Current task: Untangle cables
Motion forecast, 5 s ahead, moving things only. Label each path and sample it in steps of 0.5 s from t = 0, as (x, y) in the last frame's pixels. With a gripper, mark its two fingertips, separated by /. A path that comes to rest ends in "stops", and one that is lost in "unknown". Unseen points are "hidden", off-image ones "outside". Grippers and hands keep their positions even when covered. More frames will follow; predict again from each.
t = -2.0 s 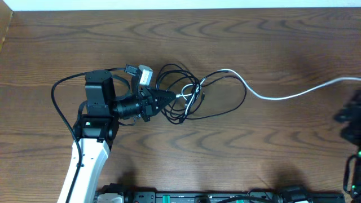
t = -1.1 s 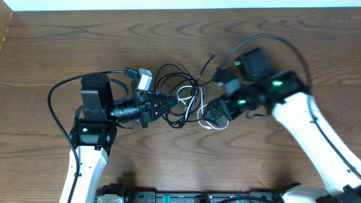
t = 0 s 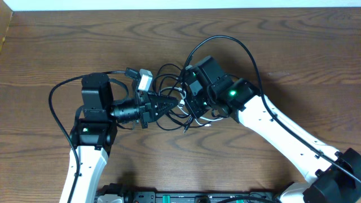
white cable: (195, 106) (199, 105) (215, 93) (189, 108) (195, 107) (193, 105) (193, 105) (193, 105) (190, 107) (189, 109) (203, 105)
black cable with small plugs: (177, 98) (181, 98) (195, 96) (167, 99) (171, 97) (172, 94) (171, 93) (171, 93) (170, 94) (170, 94) (176, 92)
black USB cable: (199, 102) (200, 102) (208, 100) (183, 109) (192, 109) (191, 107) (191, 107) (190, 107) (189, 107) (189, 107) (192, 105)
robot's left gripper: (177, 101)/(177, 102) (177, 101)/(177, 102) (181, 105)/(182, 106) (177, 102)/(178, 102) (177, 96)/(178, 96) (174, 82)/(175, 83) stops
robot's right gripper: (187, 102)/(187, 102) (195, 101)/(195, 101) (244, 88)/(244, 88) (341, 88)/(342, 88) (258, 93)/(282, 87) (208, 118)/(221, 107) (194, 128)/(206, 106) (181, 124)/(188, 105) (172, 124)/(174, 114) (175, 116)/(175, 116) (199, 105)/(199, 105)

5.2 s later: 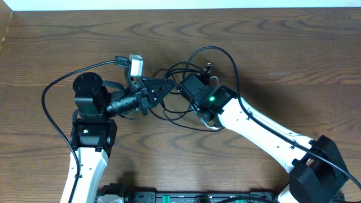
white cable: (210, 103) (210, 102) (210, 101) (203, 109) (196, 117) (193, 120) stops
black cable with small plugs: (179, 91) (180, 89) (182, 87) (177, 91) (173, 94) (171, 97) (169, 95) stops
robot's left gripper: (174, 83)/(174, 83) (174, 82)/(175, 83) (172, 77)/(172, 77) (170, 76)/(171, 76) (163, 78)/(164, 78) (166, 81)/(166, 81) (161, 76)/(161, 76) stops
robot's right gripper: (212, 102)/(212, 102) (216, 96)/(216, 96) (206, 101)/(206, 101) (222, 108)/(222, 108) (324, 93)/(324, 93) (272, 105)/(295, 102) (202, 127)/(216, 115) (172, 137)/(183, 119) (164, 127)/(174, 112) (171, 113)/(186, 101) (176, 118)/(190, 109)

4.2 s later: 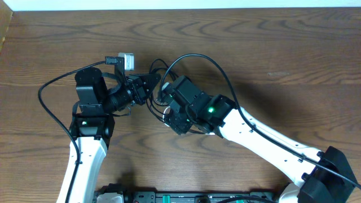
white cable: (191, 118) (191, 118) (191, 118) (191, 118) (191, 117) (207, 108) (234, 93) (327, 112) hidden (356, 106) (346, 142)
black cable with small plugs: (168, 94) (168, 94) (168, 94) (168, 94) (168, 94) (171, 94) (177, 93) (169, 95) (169, 95) (171, 97) (175, 99)
black USB cable: (190, 109) (190, 109) (190, 109) (190, 109) (190, 109) (190, 108) (191, 105) (192, 108) (192, 108) (195, 108) (198, 109)
robot's left gripper: (159, 75)/(160, 75) (159, 75)/(159, 75) (159, 75)/(159, 75) (159, 75)/(159, 75) (159, 76)/(159, 76) (159, 76)/(159, 76) (159, 76)/(159, 76) (158, 76)/(159, 76) (156, 76)/(157, 76) (161, 81)/(162, 81) (170, 85)/(171, 85)
robot's right gripper: (167, 121)/(179, 106) (172, 113)/(187, 102) (176, 118)/(188, 110) (176, 115)/(185, 110) (177, 115)/(181, 112) (182, 117)/(182, 117) (270, 82)/(270, 82) outside outside outside outside

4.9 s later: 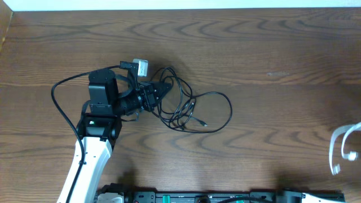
white cable: (345, 144) (350, 134) (355, 125) (360, 116) (300, 100) (240, 85) (268, 77) (296, 69) (319, 63) hidden hidden
robot's left gripper: (170, 85)/(171, 85) (171, 87)/(171, 87) (171, 88)/(171, 88) (171, 88)/(171, 88) (171, 88)/(171, 88) (171, 90)/(172, 91) (171, 91)/(172, 91) (171, 93)/(172, 93) (171, 94)/(172, 95) (171, 96)/(172, 96) (171, 98)/(172, 98)
robot's right gripper: outside outside outside outside outside (264, 55)/(264, 55) (303, 44)/(303, 44) (302, 43)/(302, 43) outside outside outside

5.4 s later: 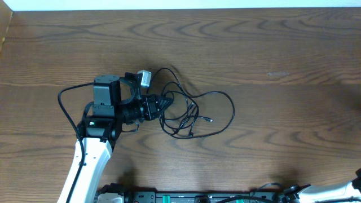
black cable with small plugs: (178, 105) (178, 102) (178, 98) (178, 96) (177, 97) (176, 97) (178, 98) (180, 98) (183, 99) (203, 87) (206, 91)
black USB cable: (201, 113) (201, 110) (201, 108) (201, 106) (200, 106) (199, 107) (201, 104) (205, 100) (209, 96) (237, 88) (243, 92)
robot's left gripper: (171, 100)/(172, 100) (174, 102)/(175, 102) (171, 100)/(172, 100) (182, 90)/(182, 91) (178, 92)/(178, 92) (178, 92)/(178, 93) (178, 93)/(178, 94) (178, 94)/(178, 95) (176, 93)/(180, 100) (170, 94)/(177, 98) (164, 110)/(172, 111)
robot's right gripper: outside outside (330, 27)/(332, 25) (223, 53)/(218, 44) (196, 82)/(190, 74) (201, 91)/(195, 84) (202, 100)/(196, 90) (187, 103)/(187, 103) (234, 64)/(234, 64) (275, 60)/(275, 60) (222, 87)/(222, 87)

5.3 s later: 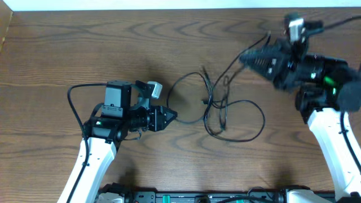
black cable with small plugs: (200, 99) (203, 99) (203, 99) (203, 99) (203, 99) (203, 99) (202, 100) (194, 94) (177, 94) (156, 99) (144, 103)
black USB cable: (237, 100) (241, 106) (247, 111) (246, 112) (245, 113) (242, 114) (240, 116) (235, 113) (247, 107) (272, 104) (288, 101)
robot's left gripper: (169, 112)/(177, 114) (171, 113)/(178, 115) (171, 105)/(179, 108) (215, 95)/(222, 102) (216, 83)/(226, 91) (217, 81)/(226, 87) (215, 87)/(221, 91) (212, 78)/(213, 78) (102, 58)/(103, 59) (81, 75)/(82, 75) (111, 96)/(112, 96)
robot's right gripper: (241, 57)/(241, 57) (254, 66)/(254, 66) (283, 83)/(283, 83) (267, 103)/(267, 103) (237, 121)/(237, 121) (226, 132)/(226, 132) (227, 134)/(227, 134) (233, 129)/(233, 129) (259, 119)/(259, 119) (335, 118)/(335, 118) (297, 51)/(297, 51)

